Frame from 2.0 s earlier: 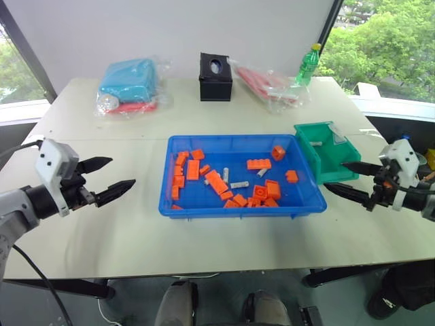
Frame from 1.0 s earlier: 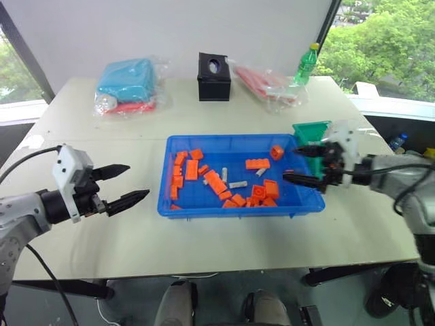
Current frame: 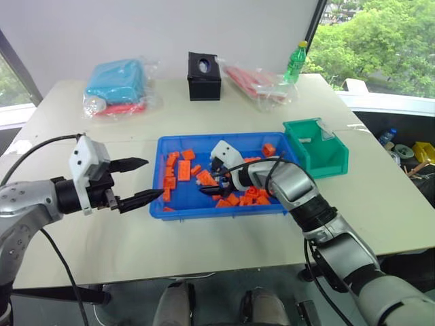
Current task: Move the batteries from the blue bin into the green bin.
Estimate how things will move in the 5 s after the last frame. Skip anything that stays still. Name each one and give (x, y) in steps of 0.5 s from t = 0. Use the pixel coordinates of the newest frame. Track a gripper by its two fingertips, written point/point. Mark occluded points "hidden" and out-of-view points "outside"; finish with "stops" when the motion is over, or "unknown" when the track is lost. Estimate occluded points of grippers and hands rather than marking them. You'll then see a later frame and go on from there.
long orange brick: (208, 181) (205, 180) (180, 157) (173, 170) (171, 170) (173, 170) (176, 168) (175, 168) stops
white battery: (204, 180) (198, 183) (194, 183) (194, 183) (192, 184) (204, 176) (279, 124) (306, 156) hidden (303, 153) (303, 153)
left gripper: (149, 162)/(164, 190) (148, 156)/(164, 185) (149, 153)/(165, 181) (151, 153)/(167, 182) (152, 164)/(167, 195) (158, 173)/(169, 205) (173, 178)/(183, 211) (175, 170)/(184, 202) (171, 166)/(181, 199) (171, 165)/(183, 197) (172, 163)/(184, 196)
right gripper: (210, 170)/(198, 190) (207, 173)/(200, 186) (184, 151)/(176, 162) (186, 146)/(174, 169) (195, 172)/(186, 195) (209, 173)/(206, 180) (283, 126)/(279, 130) (306, 138)/(297, 142) (238, 147)/(220, 160) (218, 164)/(205, 179) (223, 167)/(219, 171)

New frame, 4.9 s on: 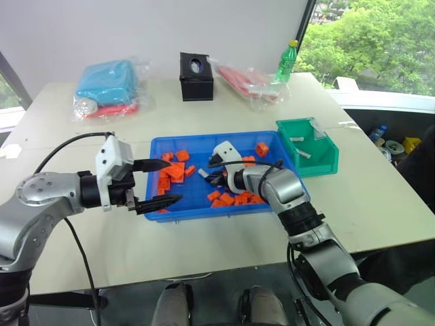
white battery: (205, 175) (279, 134) (308, 146) hidden hidden hidden hidden (317, 160) stops
white battery: hidden (226, 183) (226, 183) (226, 183) (226, 183) (250, 176) (281, 167) (302, 161) hidden hidden hidden
left gripper: (171, 164)/(184, 196) (173, 162)/(185, 195) (174, 160)/(186, 193) (175, 160)/(188, 194) (175, 163)/(188, 197) (177, 162)/(190, 196) (180, 160)/(192, 193) stops
right gripper: (209, 175)/(205, 179) (282, 135)/(278, 140) (282, 127)/(272, 138) (245, 149)/(237, 167) (225, 167)/(221, 186) (251, 160)/(243, 175) (288, 146)/(275, 155) (319, 132)/(303, 137) (278, 157)/(258, 161) (252, 166)/(235, 169) (244, 166)/(233, 168)

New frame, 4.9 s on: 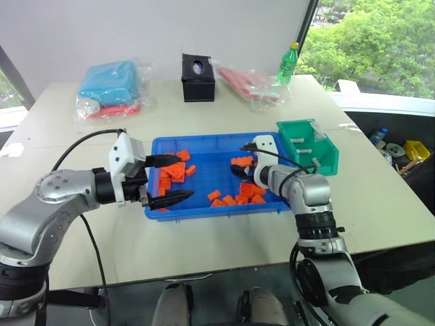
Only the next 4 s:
white battery: (247, 170) (229, 173) (213, 174) (197, 176) (184, 177) (185, 180) (221, 171) (266, 161) (307, 156)
long orange studded brick: (242, 162) (226, 158) stops
left gripper: (182, 159)/(195, 192) (181, 155)/(194, 187) (168, 160)/(182, 192) (155, 165)/(170, 196) (145, 168)/(160, 198) (145, 160)/(161, 192) (154, 158)/(169, 190) (165, 158)/(179, 188) (173, 157)/(187, 187)
right gripper: (244, 165)/(230, 167) (245, 169)/(241, 173) (224, 168)/(218, 178) (203, 167)/(195, 183) (184, 166)/(174, 188) (184, 172)/(180, 188) (222, 164)/(217, 174) (270, 152)/(262, 158) (312, 141)/(298, 143)

